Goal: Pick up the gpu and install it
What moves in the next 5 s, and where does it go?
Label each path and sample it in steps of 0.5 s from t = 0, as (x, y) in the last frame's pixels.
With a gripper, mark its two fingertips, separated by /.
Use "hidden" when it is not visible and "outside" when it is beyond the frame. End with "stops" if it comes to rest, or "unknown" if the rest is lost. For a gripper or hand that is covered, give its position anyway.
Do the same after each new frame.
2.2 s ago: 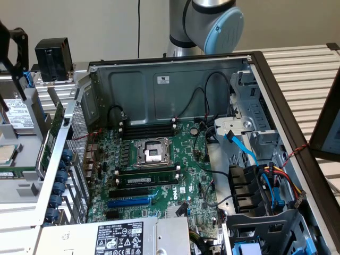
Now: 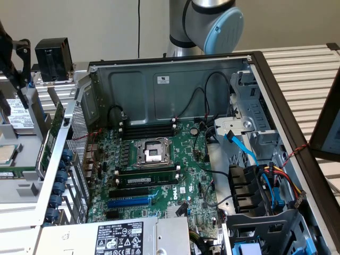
black two-finger gripper: (8, 115)/(27, 108) (9, 116)/(27, 109) (10, 117)/(28, 110) (11, 118)/(28, 113) (13, 120)/(29, 116) (14, 122)/(31, 119) (17, 124)/(34, 120) (20, 126)/(37, 122) (21, 126)/(39, 122) (23, 127)/(41, 124) (24, 131)/(42, 128)

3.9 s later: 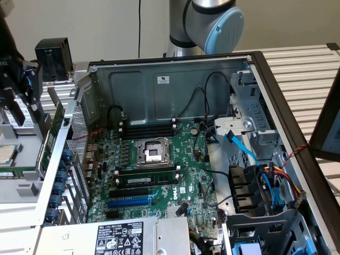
black two-finger gripper: (21, 126)/(38, 122) (23, 127)/(41, 124) (24, 130)/(42, 127) (24, 134)/(43, 132) (26, 135)/(45, 133) (28, 137)/(46, 134) (29, 138)/(48, 136) (31, 139)/(49, 137) (32, 141)/(50, 138) stops

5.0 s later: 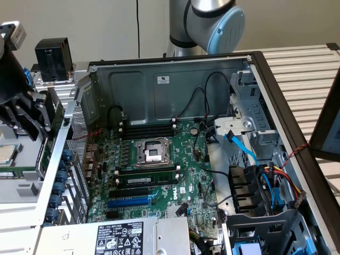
black two-finger gripper: (34, 141)/(52, 139) (35, 143)/(52, 141) (36, 145)/(53, 144) (38, 147)/(54, 145) (39, 149)/(55, 147) (40, 149)/(55, 148) stops

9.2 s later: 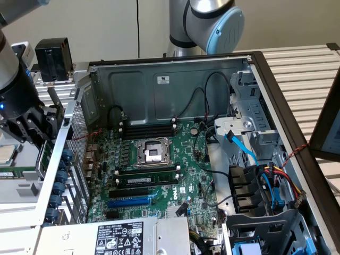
green graphics card: (50, 140) (50, 140) (50, 140) (50, 140) (50, 140) (49, 138) (47, 132) (43, 122) (40, 111) (38, 100) (35, 89)
black two-finger gripper: (44, 150)/(53, 150) (44, 150)/(52, 150) (45, 150)/(52, 150) (45, 150)/(52, 151) (45, 150)/(52, 151) (44, 148)/(51, 148) (42, 142)/(49, 142) (39, 132)/(46, 133) (36, 122)/(43, 123) (33, 112)/(41, 113) (30, 101)/(38, 102)

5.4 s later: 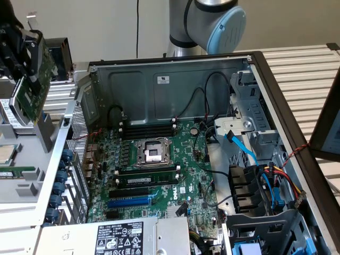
green graphics card: (33, 80) (35, 71) (37, 62) (39, 53) (41, 44) (48, 39) (59, 39) (71, 40) (82, 42) (94, 44) (106, 46)
black two-finger gripper: (28, 92)/(36, 93) (30, 82)/(38, 83) (32, 72)/(40, 73) (34, 62)/(43, 63) (36, 52)/(45, 53) (44, 44)/(52, 45) (56, 44)/(64, 45) (68, 45)/(76, 46) (80, 47)/(88, 47) (92, 48)/(100, 49) (104, 50)/(112, 50)

